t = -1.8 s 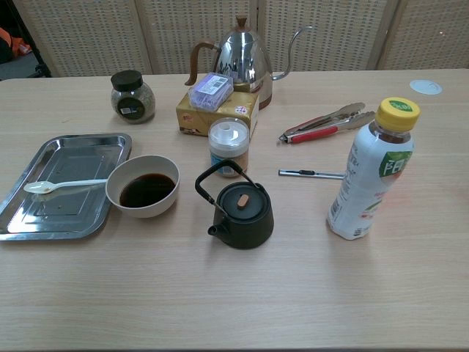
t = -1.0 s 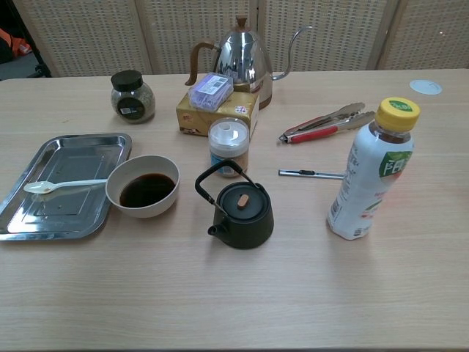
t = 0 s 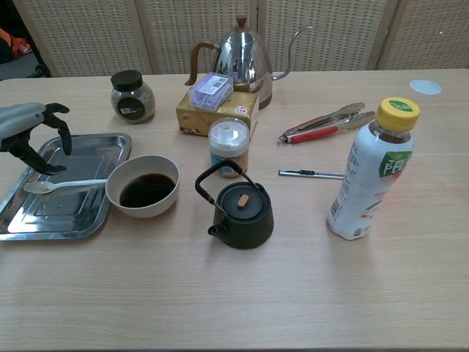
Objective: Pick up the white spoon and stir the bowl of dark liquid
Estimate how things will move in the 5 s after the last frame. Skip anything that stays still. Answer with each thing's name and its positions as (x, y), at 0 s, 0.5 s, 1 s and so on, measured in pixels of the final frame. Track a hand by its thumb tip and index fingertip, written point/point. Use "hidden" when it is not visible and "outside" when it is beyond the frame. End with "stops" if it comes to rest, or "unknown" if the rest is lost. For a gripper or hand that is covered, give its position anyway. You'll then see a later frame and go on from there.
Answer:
white plastic spoon: (62, 185) (62, 185) (62, 185) (62, 185) (63, 185) (67, 182) (75, 165) (84, 129) (111, 126) (138, 146) (153, 160)
five-fingered robot hand: (65, 169)/(68, 154) (77, 169)/(79, 162) (87, 177)/(89, 170) (96, 183)/(98, 176) (99, 186)/(100, 178) (98, 183)/(100, 176) (98, 162)/(100, 154) (92, 118)/(94, 109) (107, 107)/(108, 98) (132, 127)/(132, 118) (148, 142)/(148, 134)

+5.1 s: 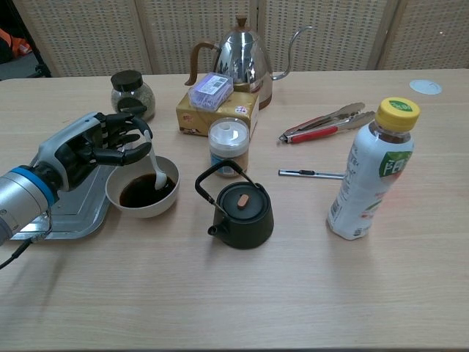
white plastic spoon: (155, 163) (155, 168) (155, 175) (145, 180) (148, 172) (166, 168) (164, 181) (144, 172) (158, 163) (164, 179) (145, 176)
five-fingered robot hand: (150, 145)/(150, 137) (158, 153)/(158, 144) (158, 157)/(156, 151) (148, 162)/(145, 155) (151, 155)/(148, 148) (174, 151)/(171, 145) (169, 164)/(166, 158) (147, 156)/(144, 149) (164, 147)/(161, 141) (172, 165)/(169, 159) (150, 160)/(147, 153)

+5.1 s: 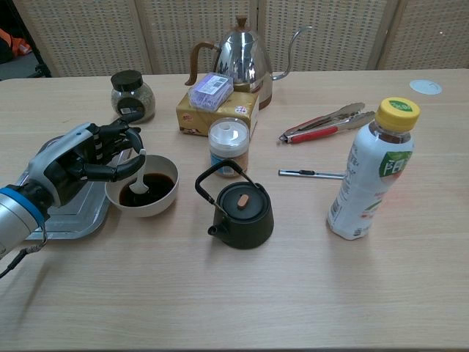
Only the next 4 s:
white plastic spoon: (140, 175) (165, 169) (160, 181) (153, 172) (159, 172) (159, 181) (158, 188) stops
five-fingered robot hand: (144, 158)/(141, 151) (171, 153)/(169, 147) (164, 164)/(161, 158) (158, 155)/(154, 149) (165, 156)/(162, 150) (162, 165)/(157, 137) (152, 169)/(146, 90) (76, 153)/(75, 54) outside

